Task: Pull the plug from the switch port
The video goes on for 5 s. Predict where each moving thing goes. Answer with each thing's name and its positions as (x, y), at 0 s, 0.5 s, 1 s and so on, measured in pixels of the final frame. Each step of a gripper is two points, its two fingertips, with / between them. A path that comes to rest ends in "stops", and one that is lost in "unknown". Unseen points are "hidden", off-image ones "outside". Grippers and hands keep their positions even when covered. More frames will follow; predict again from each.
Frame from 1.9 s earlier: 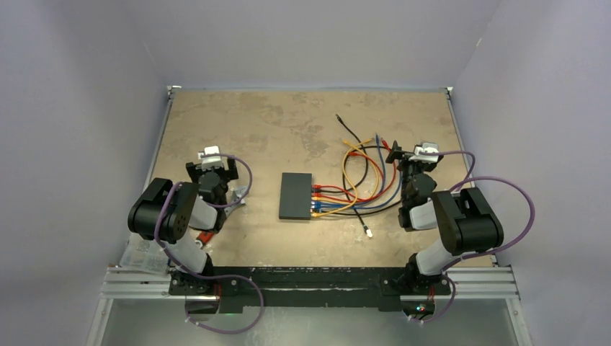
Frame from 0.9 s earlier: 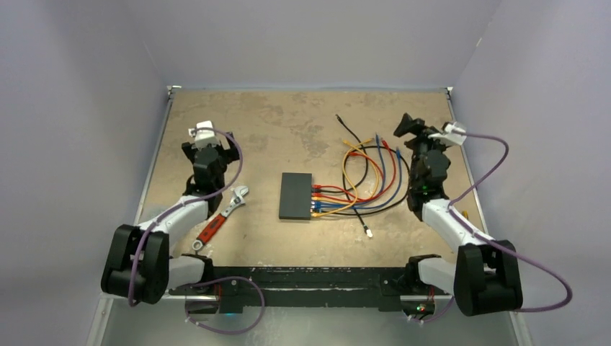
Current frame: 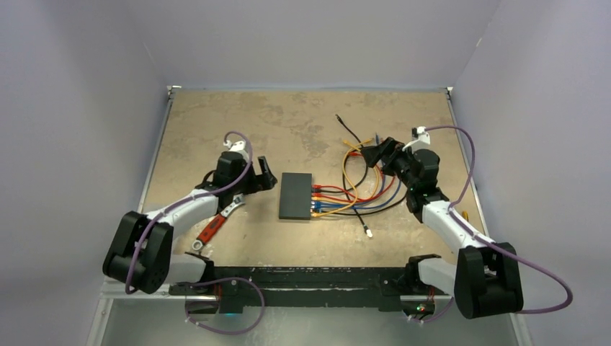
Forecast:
black network switch: (296, 196) (296, 196) (296, 196) (294, 197) (287, 201) (286, 202) (285, 205) stops
short red network cable: (354, 179) (354, 179) (354, 179) (353, 180) (347, 184) (346, 187) (344, 189) (347, 192) stops
short black network cable: (349, 162) (349, 162) (349, 162) (348, 162) (343, 166) (341, 168) (339, 171) (342, 174) stops
bundle of multicoloured network cables: (361, 187) (361, 187) (361, 187) (360, 188) (354, 193) (353, 196) (351, 199) (351, 202) stops
robot's left gripper: (252, 184)/(275, 179) (268, 190)/(294, 193) (286, 193)/(313, 199) (286, 193)/(311, 199) (278, 197)/(304, 205) (268, 180)/(292, 180) (269, 190)/(287, 187) (281, 183)/(294, 181) (266, 190)/(285, 189) (269, 194)/(284, 193) (275, 194)/(288, 194)
robot's right gripper: (363, 150)/(381, 155) (355, 150)/(371, 154) (346, 159)/(363, 160) (332, 162)/(346, 161) (323, 176)/(328, 176) (312, 196)/(317, 195) (302, 178)/(310, 176) (305, 199)/(310, 199) stops

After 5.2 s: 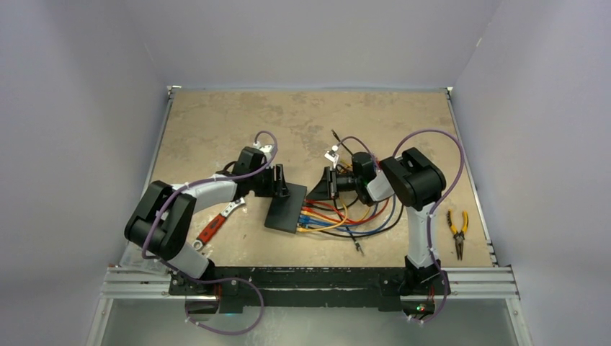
robot's left gripper: (277, 194)/(289, 194) (278, 193)/(291, 194) (277, 193)/(293, 194) (277, 194)/(292, 195) (277, 194)/(292, 194) (269, 200)/(286, 201) (276, 201)/(290, 201) (277, 201)/(290, 201) (278, 200)/(291, 200) (276, 202)/(295, 204) (274, 209)/(298, 216)
robot's right gripper: (306, 198)/(307, 198) (305, 197)/(307, 198) (309, 195)/(314, 195) (312, 197)/(315, 197) (312, 197)/(315, 197) (316, 198)/(322, 198) (314, 204)/(317, 205) (310, 203)/(312, 205) (306, 200)/(307, 202) stops

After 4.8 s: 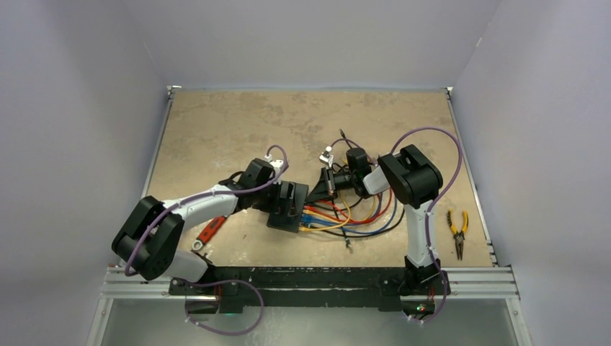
robot's left gripper: (274, 207)/(297, 212) (275, 209)/(298, 217) (274, 204)/(299, 215) (280, 204)/(303, 214) (280, 202)/(302, 213) (282, 204)/(300, 211) (284, 205)/(299, 211) (280, 203)/(293, 207) (278, 201)/(295, 208) (286, 202)/(308, 211) (317, 202)/(334, 203)
robot's right gripper: (306, 201)/(306, 201) (306, 201)/(306, 201) (306, 202)/(306, 202) (306, 202)/(306, 202) (306, 202)/(306, 202) (306, 202)/(306, 202) (306, 202)/(306, 202) (312, 204)/(312, 204) (313, 195)/(313, 195) (311, 179)/(314, 178) (321, 170)/(330, 168)

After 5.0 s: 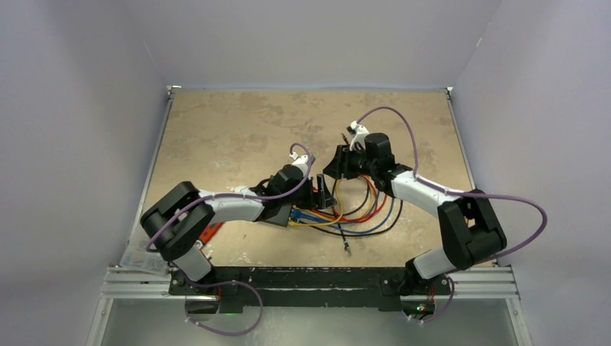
short red network cable: (345, 197) (345, 195) (338, 185) (328, 173) (306, 156) (294, 133) (298, 136) (303, 141) stops
robot's left gripper: (320, 201)/(336, 201) (333, 199)/(334, 199) (334, 180)/(335, 180) (320, 152)/(322, 152) (297, 136)/(298, 136) (277, 118)/(278, 118) (282, 127)/(283, 126) (284, 136)/(285, 135) (266, 129)/(281, 124) (242, 129)/(266, 125) (247, 184)/(268, 180)
robot's right gripper: (324, 170)/(334, 168) (335, 174)/(345, 173) (334, 168)/(347, 167) (332, 167)/(348, 165) (333, 166)/(349, 164) (333, 166)/(349, 164) (328, 174)/(343, 172) (325, 177)/(338, 173) (324, 179)/(337, 175) (324, 180)/(336, 175) (314, 194)/(324, 189)

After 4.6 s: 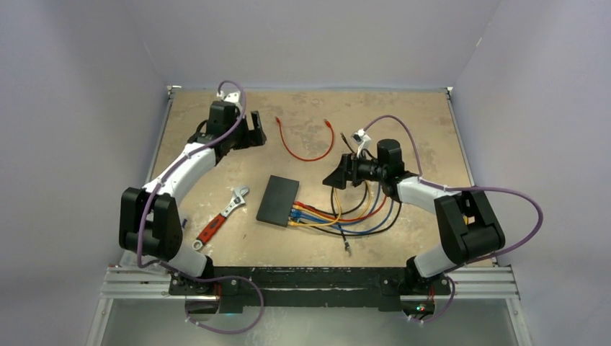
robot's left gripper: (242, 141)/(266, 137) (248, 194)/(268, 189) (265, 195)/(280, 192) (266, 188)/(281, 185) (268, 194)/(278, 195) (276, 201)/(283, 203) (276, 201)/(282, 203) (255, 197)/(274, 199) (252, 198)/(270, 198) (250, 199)/(268, 198) (247, 199)/(266, 198)
robot's right gripper: (323, 181)/(335, 176) (311, 197)/(320, 192) (301, 207)/(305, 204) (290, 207)/(293, 206) (298, 206)/(303, 205) (302, 206)/(306, 205) (301, 205)/(305, 203) (303, 204)/(308, 202) (299, 210)/(302, 208) (284, 209)/(286, 208) (284, 206)/(291, 202)

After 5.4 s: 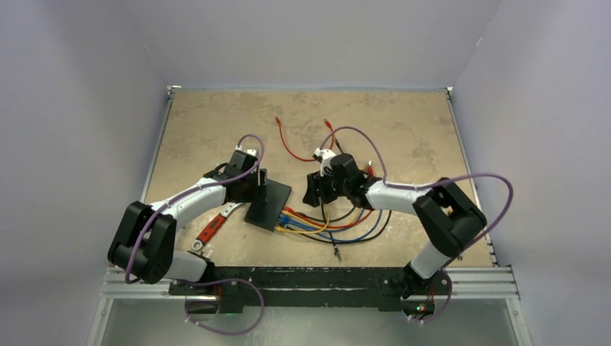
short black network cable: (341, 189) (340, 189) (339, 189) (340, 184) (344, 171) (349, 156) (352, 132) (335, 118) (312, 125) (310, 131) (319, 137)
robot's right gripper: (304, 199)/(316, 193) (329, 163)/(346, 161) (332, 152)/(348, 151) (340, 149)/(344, 148) (354, 134)/(356, 133) (370, 106)/(371, 106) (375, 84)/(376, 84) (359, 59)/(360, 59) (334, 70)/(335, 70) (344, 79)/(345, 79) (348, 97)/(348, 98)

